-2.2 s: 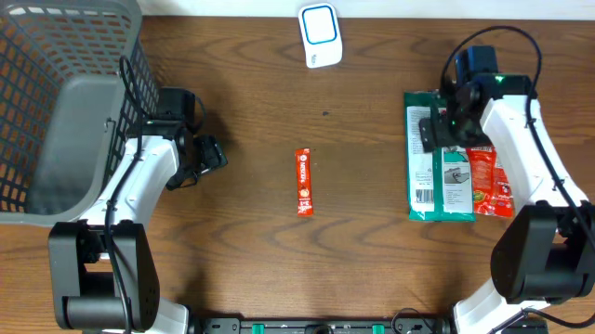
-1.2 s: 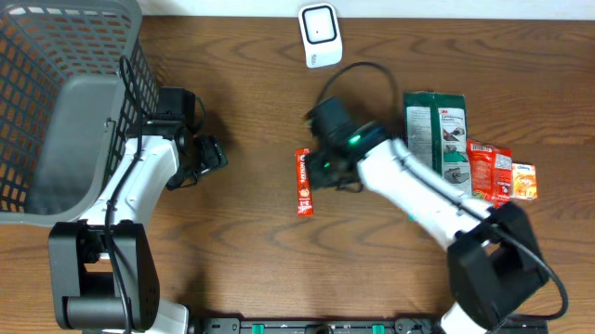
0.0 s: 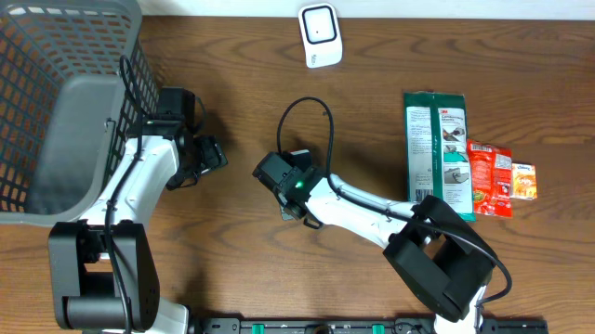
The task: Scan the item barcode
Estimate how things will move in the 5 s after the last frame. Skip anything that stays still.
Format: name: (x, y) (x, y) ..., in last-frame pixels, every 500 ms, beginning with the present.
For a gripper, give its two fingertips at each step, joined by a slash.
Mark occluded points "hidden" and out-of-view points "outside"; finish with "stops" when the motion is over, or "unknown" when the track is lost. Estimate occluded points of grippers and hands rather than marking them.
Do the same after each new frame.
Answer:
red Nescafe stick sachet: hidden hidden (322, 161) (306, 201) (295, 230) stops
robot's left gripper: (183, 173)/(216, 159) (183, 173)/(216, 159) (183, 173)/(216, 159) (183, 173)/(216, 159) (183, 173)/(216, 159) (184, 169)/(217, 154) (192, 171)/(224, 156) (275, 184)/(276, 184) (267, 210)/(269, 210) (264, 219)/(266, 219) (270, 218)/(273, 217)
robot's right gripper: (301, 199)/(306, 198) (316, 187)/(316, 187) (334, 175)/(334, 175) (327, 178)/(327, 178) (318, 192)/(326, 189) (287, 217)/(299, 205) (297, 228)/(309, 218) (329, 220)/(343, 215) (325, 235)/(336, 234) (317, 248)/(326, 248) (309, 253)/(318, 251)

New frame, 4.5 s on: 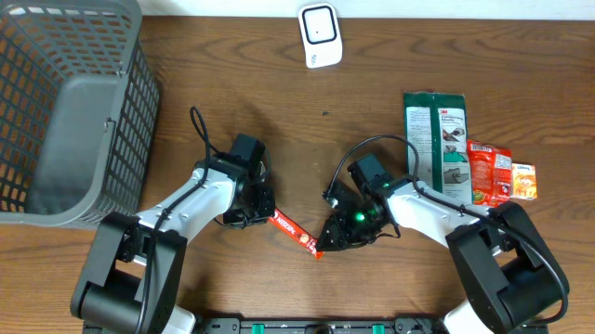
robot's left gripper: (264, 219)/(266, 219) (270, 218)/(273, 217) (270, 217)/(273, 217) (270, 217)/(274, 217) (269, 215)/(281, 213) (261, 205)/(292, 200) (238, 207)/(271, 198) (227, 213)/(260, 203) stops
robot's right gripper: (317, 248)/(326, 248) (309, 253)/(318, 251) (309, 254)/(316, 253) (303, 265)/(316, 263) (315, 263)/(315, 263) (326, 229)/(327, 229) (307, 251)/(317, 244) (311, 256)/(318, 252) (307, 241)/(317, 237) (297, 262)/(311, 254) (296, 256)/(311, 243)

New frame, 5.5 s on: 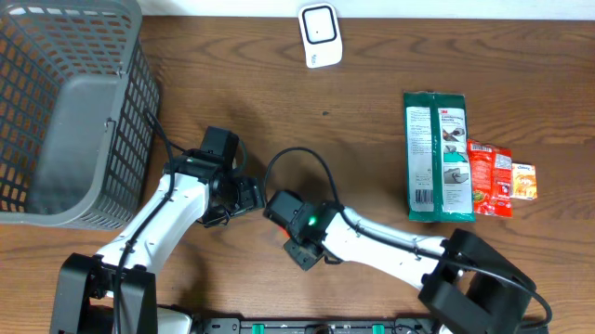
red Nescafe stick sachet: (292, 233) (309, 213) (322, 197) (322, 196) (317, 194) (318, 197) (314, 190) (311, 184) (308, 185) (307, 182) (307, 165)
robot's left gripper: (226, 214)/(260, 203) (228, 208)/(261, 197) (241, 200)/(274, 192) (252, 199)/(286, 192) (253, 199)/(286, 191) (255, 197)/(288, 189) (284, 180)/(314, 174) (294, 169)/(316, 162) (292, 164)/(306, 160) (299, 161)/(300, 160) (310, 142)/(311, 142)
robot's right gripper: (301, 253)/(312, 244) (325, 222)/(334, 217) (331, 214)/(342, 209) (335, 218)/(340, 216) (324, 218)/(337, 212) (330, 220)/(330, 220) (326, 204)/(326, 204) (318, 203)/(318, 203) (315, 204)/(315, 204) (312, 204)/(320, 200) (329, 181)/(337, 175)

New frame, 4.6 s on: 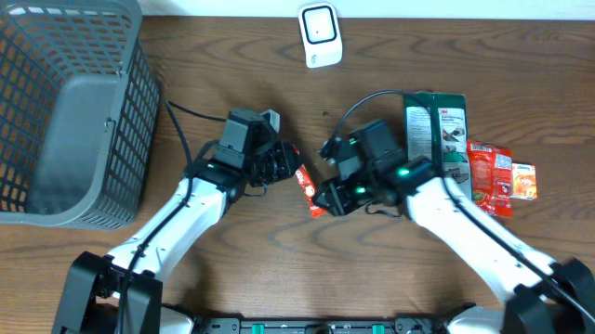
red Nescafe stick sachet: (307, 182) (310, 163) (318, 159) (317, 159) (316, 159) (321, 168) (331, 187) (338, 200) stops
robot's left gripper: (301, 160)/(302, 159) (317, 139)/(317, 139) (324, 137)/(324, 137) (324, 140)/(324, 140) (324, 141)/(324, 142) (297, 123)/(303, 125) (262, 154)/(287, 147) (249, 157)/(277, 151) (296, 164)/(297, 164) (334, 178)/(336, 179) (337, 190)/(339, 190)
robot's right gripper: (314, 199)/(327, 193) (329, 179)/(334, 173) (329, 178)/(327, 168) (320, 181)/(318, 172) (311, 178)/(311, 178) (327, 171)/(327, 171) (343, 200)/(343, 200) (332, 212)/(354, 203) (364, 180)/(364, 180) (367, 189)/(367, 189) (352, 200)/(352, 200)

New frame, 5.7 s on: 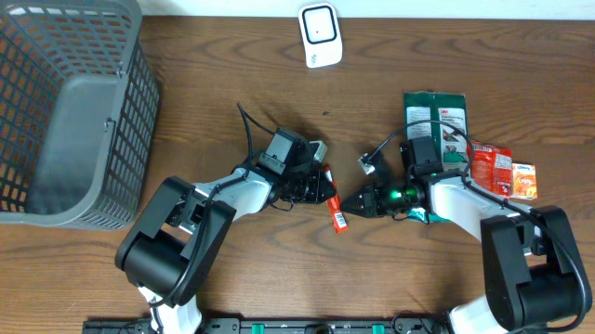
robot's left gripper: (331, 194)/(334, 195) (331, 194)/(335, 195) (330, 194)/(334, 195) (330, 194)/(334, 195) (330, 194)/(334, 195) (330, 194)/(334, 195) (330, 194)/(334, 195) (330, 194)/(336, 194) (316, 167)/(336, 169) (278, 176)/(279, 176) (247, 178)/(252, 177)
robot's right gripper: (341, 207)/(341, 207) (332, 214)/(332, 214) (341, 230)/(341, 230) (332, 218)/(332, 218) (346, 219)/(346, 219) (350, 218)/(350, 218) (358, 208)/(358, 208) (373, 210)/(373, 210) (372, 182)/(372, 182) (344, 205)/(344, 205) (356, 200)/(356, 200)

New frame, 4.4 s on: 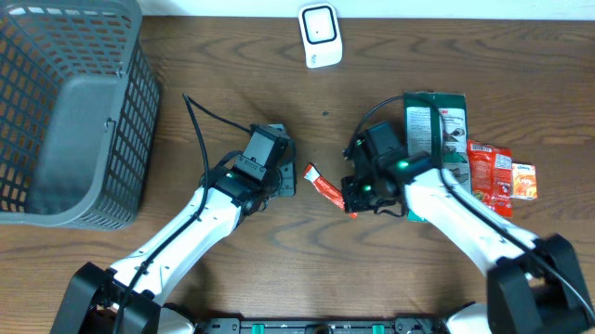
red Nescafe stick sachet: (330, 191) (331, 192) (330, 186) (330, 186) (329, 184) (330, 182) (332, 181) (332, 181) hidden (345, 129) (355, 128)
robot's left gripper: (285, 173)/(287, 173) (249, 178)/(253, 177) (244, 177)/(256, 176) (243, 177)/(256, 177) (243, 177)/(256, 177) (261, 179)/(281, 183) (311, 184)/(333, 198) (313, 197)/(319, 201) (318, 183)/(320, 183) (339, 154)/(340, 155) (345, 158)/(346, 158)
robot's right gripper: (346, 200)/(346, 200) (353, 209)/(353, 209) (357, 178)/(357, 178) (357, 188)/(357, 188) (345, 168)/(345, 168) (375, 156)/(386, 158) (376, 174)/(396, 177) (375, 173)/(396, 176) (378, 166)/(390, 170) (368, 152)/(368, 149) (361, 152)/(359, 145)

